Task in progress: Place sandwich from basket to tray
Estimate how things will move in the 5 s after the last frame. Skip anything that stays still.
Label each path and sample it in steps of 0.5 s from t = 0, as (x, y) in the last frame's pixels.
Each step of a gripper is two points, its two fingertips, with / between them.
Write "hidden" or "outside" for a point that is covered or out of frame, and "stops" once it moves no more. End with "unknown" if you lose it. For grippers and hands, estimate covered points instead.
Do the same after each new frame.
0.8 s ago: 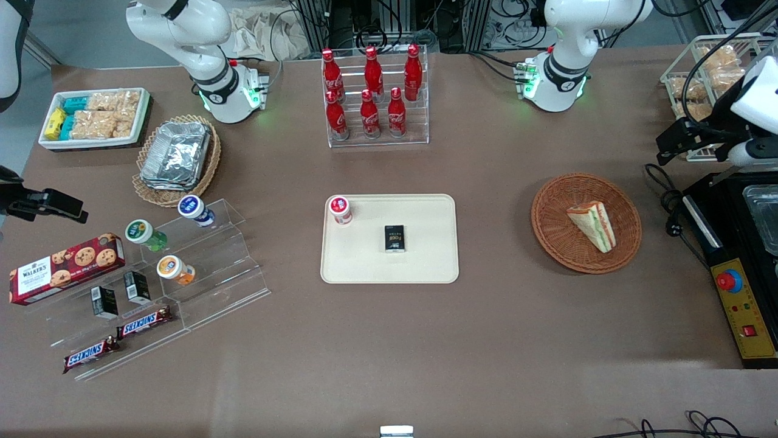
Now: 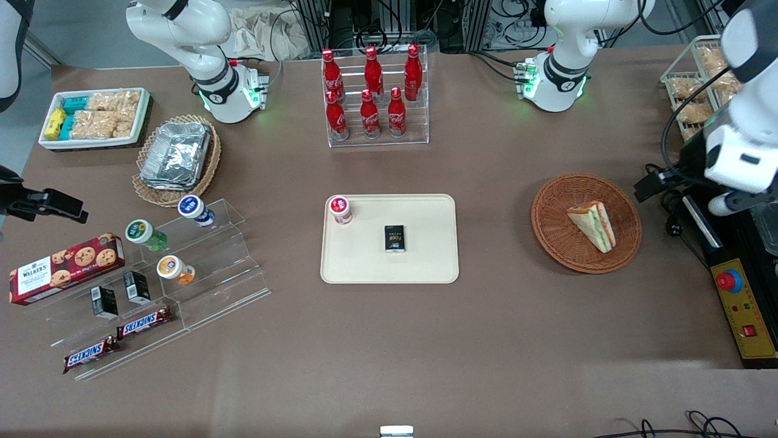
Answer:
wrapped triangular sandwich: (593, 225) (593, 225) (593, 225) (593, 225) (595, 225) (599, 224) (599, 214) (567, 210) (483, 233) (440, 248) (433, 248)
gripper: (638, 199)/(679, 184) (604, 215)/(630, 193) (586, 225)/(609, 204) (584, 233)/(604, 212) (582, 232)/(594, 219) (595, 223)/(600, 218) (633, 200)/(641, 196) (560, 196)/(569, 195) (449, 221)/(457, 221) (433, 242)/(440, 242) (427, 240)/(437, 241)

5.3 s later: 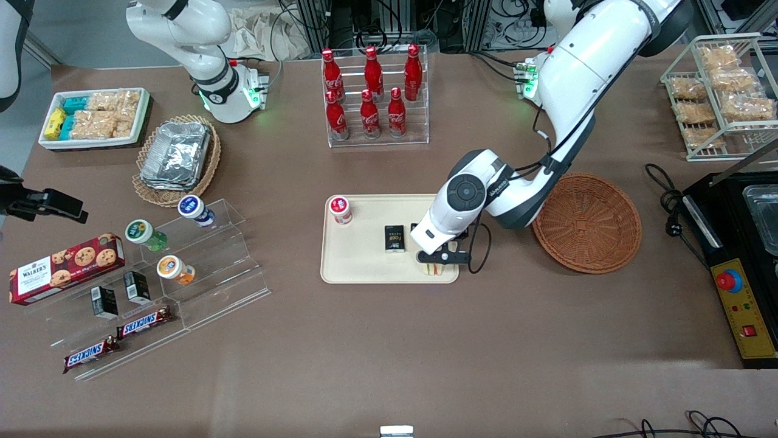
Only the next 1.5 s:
gripper: (421, 240)/(443, 240) (427, 255)/(461, 248) (491, 247)/(530, 232) (589, 191)/(637, 185)

